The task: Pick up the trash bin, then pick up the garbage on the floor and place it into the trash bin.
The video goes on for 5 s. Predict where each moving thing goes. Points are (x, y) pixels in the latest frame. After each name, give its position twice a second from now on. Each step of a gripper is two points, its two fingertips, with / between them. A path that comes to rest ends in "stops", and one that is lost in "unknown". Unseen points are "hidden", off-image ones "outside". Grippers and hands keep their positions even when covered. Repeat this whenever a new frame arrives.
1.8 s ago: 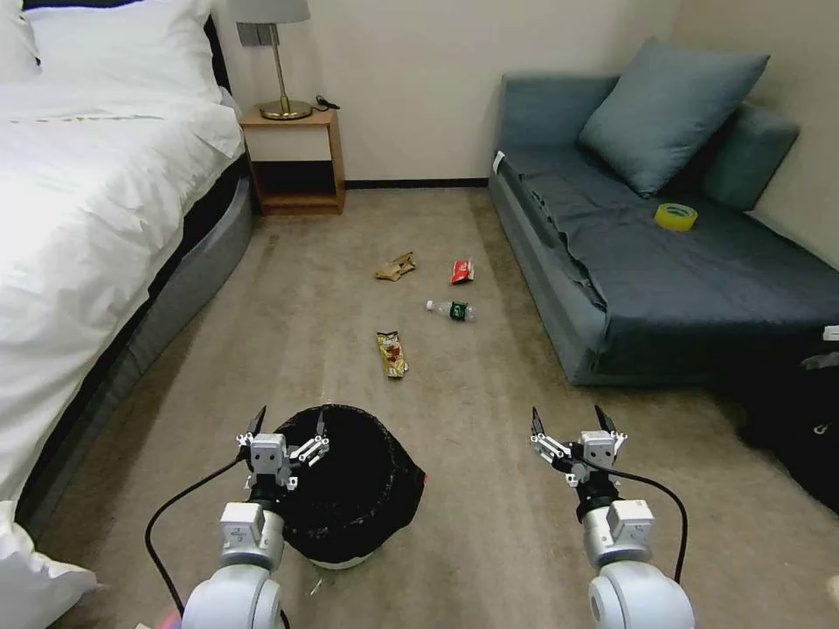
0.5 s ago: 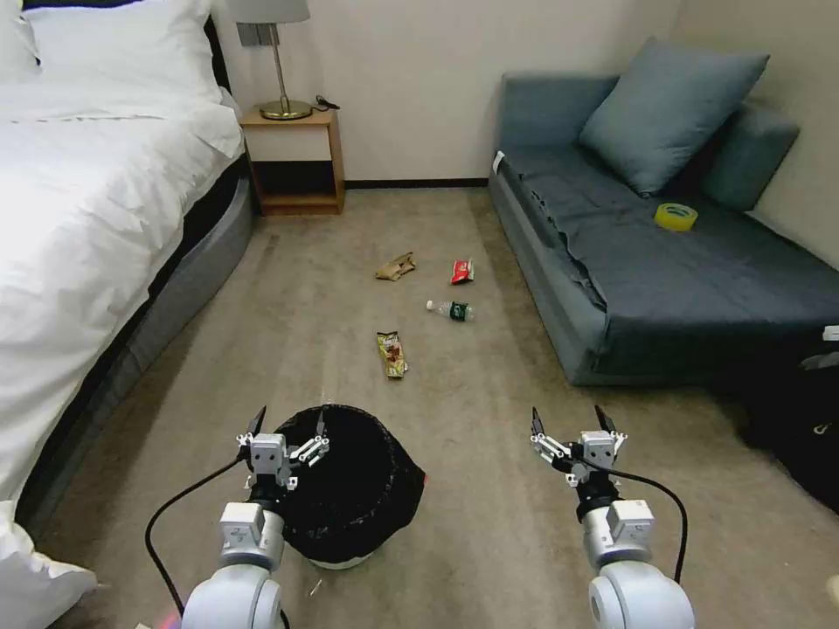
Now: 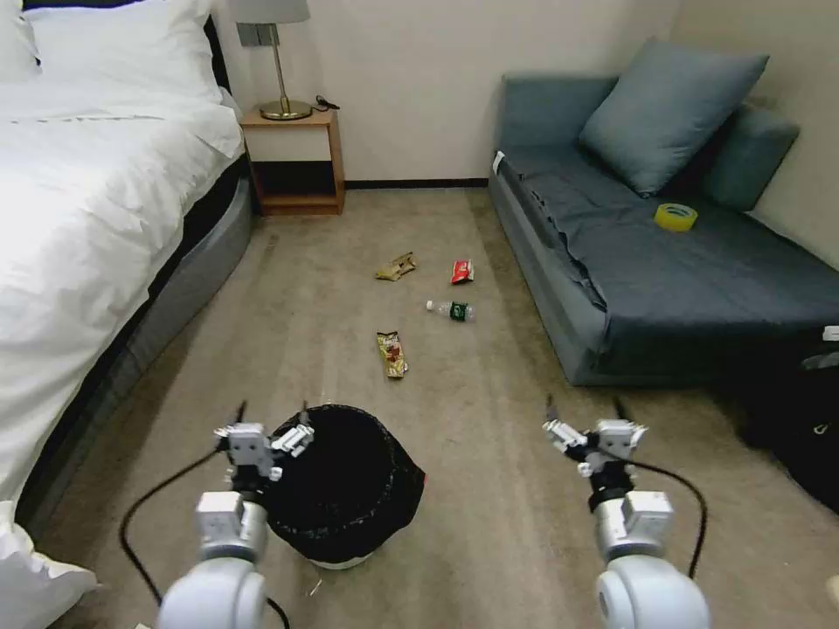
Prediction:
trash bin with black liner: (338, 485) (338, 485) (338, 485) (338, 485) (338, 485) (338, 485) (338, 485) (338, 485) (308, 480) (279, 456) (271, 453)
robot's left gripper: (246, 409)/(308, 408) (190, 398)/(261, 389) (180, 420)/(249, 409) (233, 455)/(293, 443) (223, 467)/(284, 456) (227, 485)/(283, 471) (248, 488)/(282, 478) (266, 484)/(271, 483) (244, 472)/(246, 472) (204, 449)/(206, 448) (202, 451)/(203, 450)
robot's right gripper: (613, 404)/(550, 402) (694, 387)/(614, 373) (689, 387)/(611, 374) (691, 388)/(613, 374) (693, 391)/(615, 377) (685, 388)/(608, 375) (681, 385)/(606, 372) (682, 385)/(606, 371) (678, 374)/(604, 359) (671, 364)/(598, 351) (660, 364)/(589, 354)

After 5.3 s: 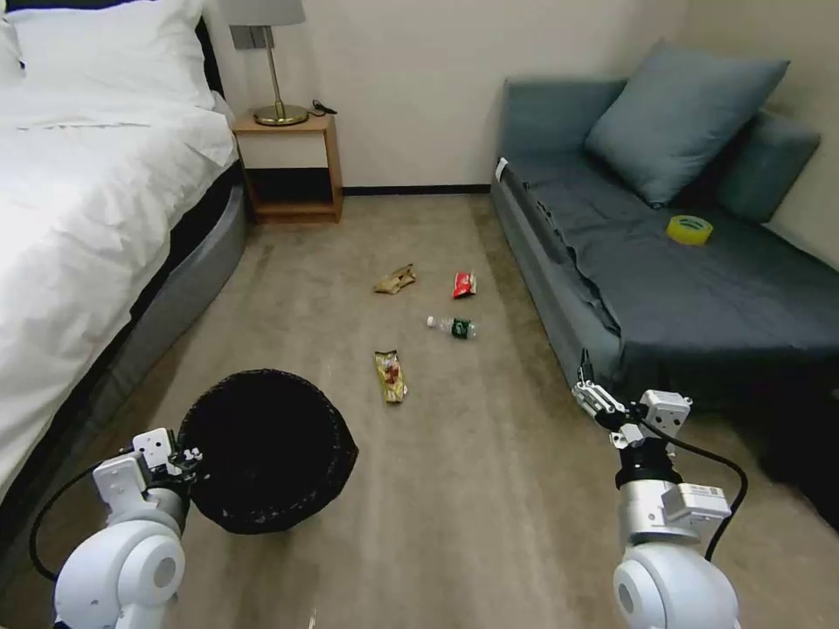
trash bin with black liner: (266, 451) (254, 449) (246, 446) (240, 443) (233, 440) (230, 448) (225, 451) (222, 449) stops
gold snack wrapper: (391, 376) (387, 423) (385, 450) (384, 471) (382, 492) stops
plastic bottle with green label: (454, 328) (457, 363) (459, 382) (461, 398) (462, 414) stops
red snack packet: (464, 284) (468, 312) (470, 326) (472, 338) (473, 349) stops
robot's left gripper: (190, 447)/(192, 446) (175, 447)/(177, 446) (170, 450)/(172, 449) (161, 444)/(163, 443) (153, 441)/(155, 441) (154, 451)/(156, 450) (146, 458)/(148, 457) (143, 452)/(145, 451) (133, 455)/(135, 454) stops
robot's right gripper: (658, 365)/(586, 355) (653, 365)/(582, 357) (649, 363)/(578, 357) (631, 365)/(564, 358) (521, 431)/(470, 432) (464, 448)/(416, 453) (446, 468)/(400, 476) (433, 459)/(389, 474) (396, 494)/(355, 519) (392, 503)/(352, 532) (398, 500)/(361, 528)

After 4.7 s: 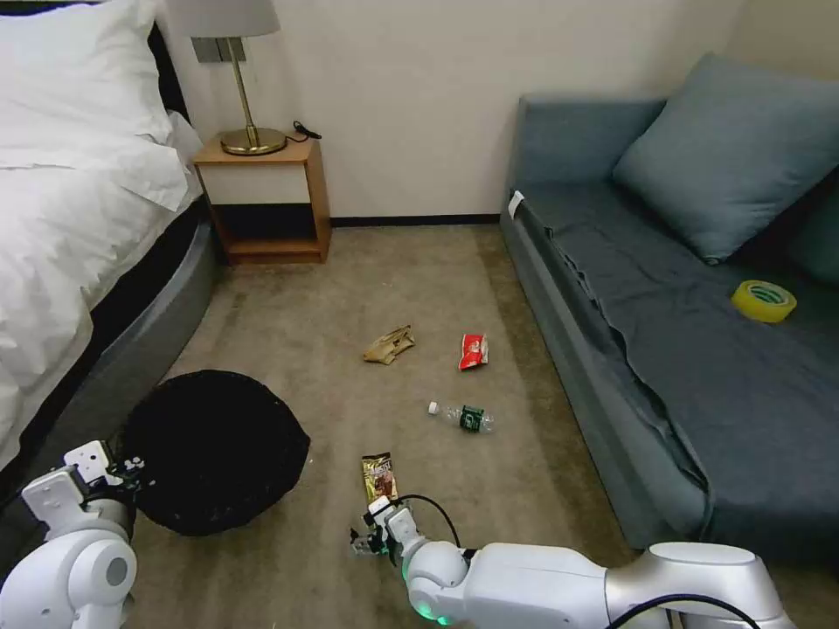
trash bin with black liner: (214, 452) (216, 449) (216, 449) (216, 449) (216, 450) (219, 450) (229, 449) (243, 447) stops
gold snack wrapper: (381, 497) (381, 497) (379, 495) (376, 493) (375, 488) (390, 454) (362, 405) (235, 390) (248, 440) (256, 470) (254, 469)
robot's left gripper: (131, 458)/(133, 457) (133, 455)/(135, 454) (134, 455)/(136, 454) (134, 456)/(136, 455) (134, 457)/(136, 456) (135, 457)/(137, 456) (155, 452)/(157, 451) (169, 449)/(171, 448) stops
robot's right gripper: (393, 503)/(354, 532) (404, 498)/(367, 526) (411, 496)/(375, 523) (404, 502)/(382, 518) (394, 509)/(392, 510) (394, 493)/(394, 493) (409, 396)/(409, 396) (256, 435)/(256, 435) (262, 442)/(245, 452) (276, 420)/(226, 450) (474, 272)/(414, 287)

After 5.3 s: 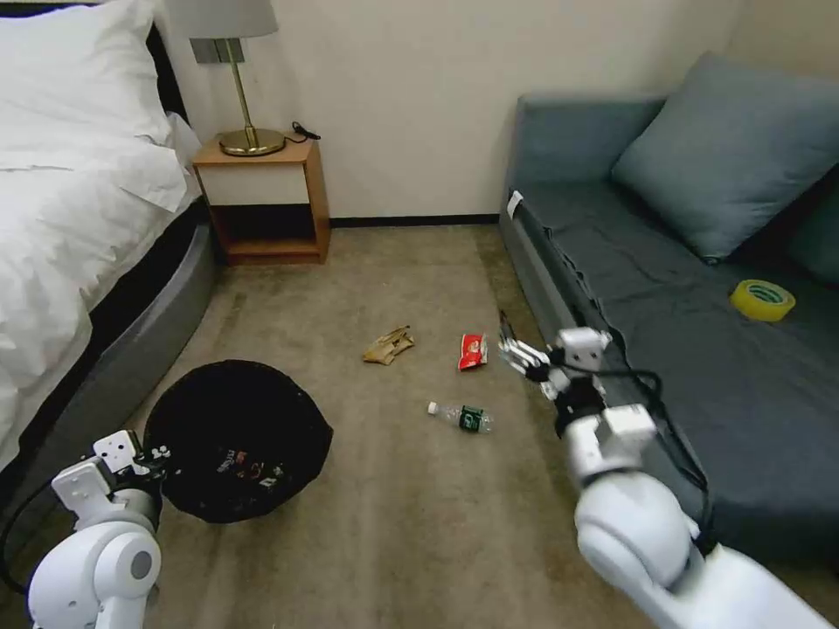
trash bin with black liner: (237, 440) (231, 443) (229, 442) (229, 445) (228, 446) (225, 449) (223, 452) (222, 455) (223, 456) (226, 456) (234, 454)
gold snack wrapper: (250, 468) (245, 469) (244, 468) (244, 471) (242, 472) (241, 475) (238, 478) (236, 481) (236, 482) (239, 481) (245, 480)
plastic bottle with green label: (463, 417) (463, 417) (464, 440) (470, 487) (472, 495) (473, 493) (476, 484) (478, 476) (476, 478) (463, 459) (426, 394)
red snack packet: (473, 351) (473, 351) (476, 368) (480, 401) stops
robot's left gripper: (159, 446)/(161, 445) (152, 448)/(154, 447) (151, 449)/(153, 448) (150, 451)/(152, 450) (150, 453)/(152, 452) (146, 458)/(148, 457) (149, 461)/(151, 460) (143, 465)/(145, 464) (145, 465)/(147, 464) (148, 465)/(150, 464) (155, 461)/(157, 460)
robot's right gripper: (574, 309)/(505, 316) (564, 368)/(494, 376) (552, 366)/(485, 376) (546, 360)/(480, 371) (486, 347)/(439, 376) (471, 427)/(441, 461) (476, 449)/(460, 490) (494, 466)/(479, 506) (489, 471)/(476, 502) (484, 476)/(478, 490) (455, 424)/(446, 438)

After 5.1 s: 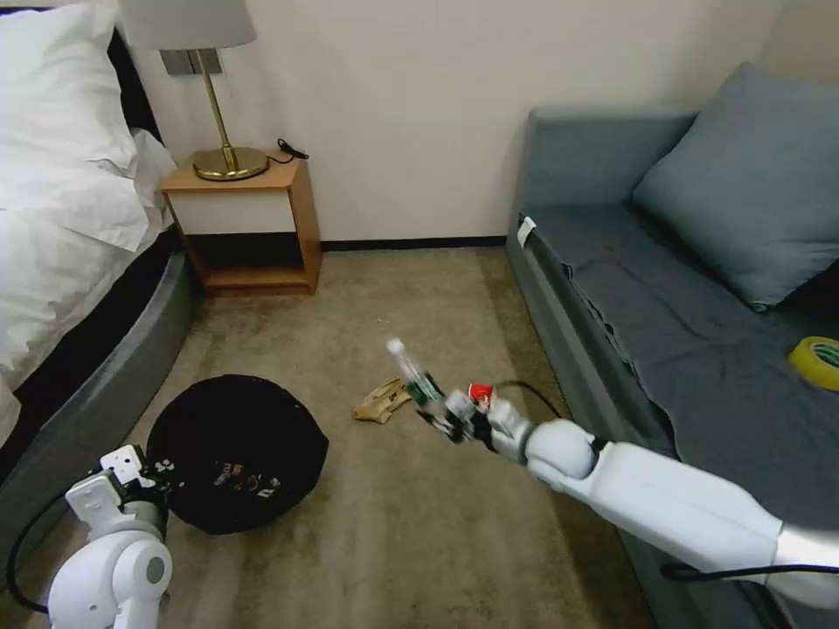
trash bin with black liner: (236, 453) (249, 448) (248, 447) (246, 446) (236, 446) (226, 447) (222, 446) (219, 445) (216, 445) (213, 444) (210, 441)
gold snack wrapper: (246, 480) (258, 476) (256, 469) (254, 463) (247, 461) (238, 462) (234, 460) (232, 459) (230, 458) (227, 456) (224, 453)
plastic bottle with green label: (418, 381) (273, 370) (275, 417) (277, 464) (274, 467) (265, 467) (262, 466) (260, 464) (258, 463) stops
red snack packet: (481, 406) (481, 406) (481, 406) (481, 406) (481, 406) (481, 406) (483, 414) (486, 431) (491, 459) (494, 480) (494, 480)
robot's left gripper: (160, 460)/(162, 459) (174, 454)/(176, 454) (172, 453)/(174, 452) (173, 452)/(175, 451) (160, 453)/(162, 452) (146, 457)/(148, 456) (143, 454)/(145, 453) (142, 456)/(144, 454) (139, 456)/(141, 455) (134, 457)/(136, 456) (118, 445)/(120, 444)
robot's right gripper: (432, 398)/(422, 413) (292, 397)/(279, 416) (256, 431)/(238, 459) (275, 407)/(238, 462) (453, 258)/(396, 286) (595, 335)/(522, 343) (573, 364)/(502, 369) (570, 360)/(500, 367) (564, 359)/(497, 367) (552, 364)/(489, 370) (527, 406)/(477, 410)

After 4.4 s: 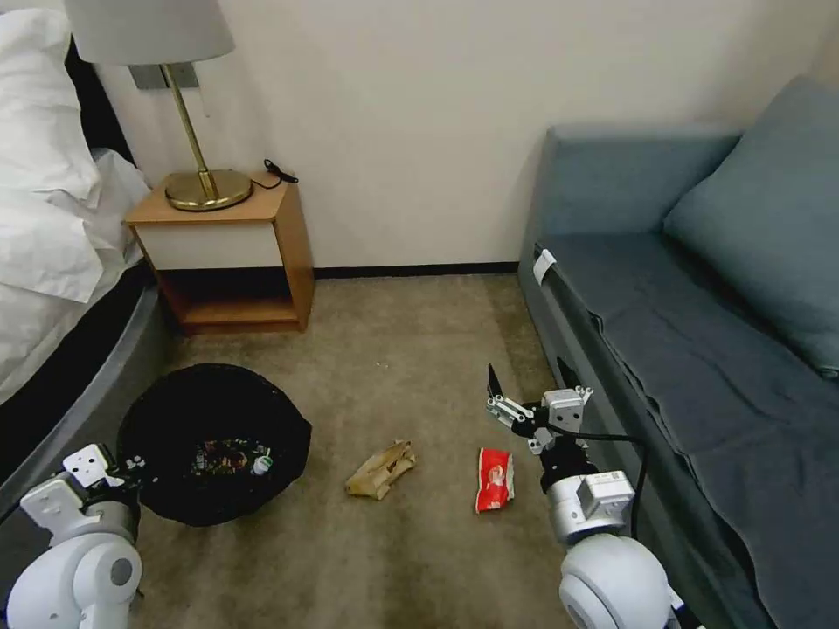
red snack packet: (494, 480) (494, 480) (494, 480) (494, 480) (494, 480) (496, 479) (497, 478) (493, 473) (445, 423) (295, 382) (247, 416)
robot's left gripper: (135, 456)/(137, 455) (127, 452)/(129, 451) (120, 442)/(122, 441) (119, 445)/(120, 443) (121, 447)/(123, 446) (122, 448)/(124, 446) (120, 448)/(122, 447) (122, 448)/(124, 447) (126, 448)/(128, 447) (143, 450)/(145, 449) (152, 448)/(154, 447)
robot's right gripper: (560, 361)/(494, 370) (533, 372)/(477, 377) (524, 439)/(476, 443) (527, 469)/(483, 477) (538, 473)/(496, 482) (537, 474)/(498, 482) (520, 474)/(503, 477) (502, 470)/(502, 470) (464, 409)/(464, 409) (302, 352)/(302, 352) (253, 411)/(252, 411)

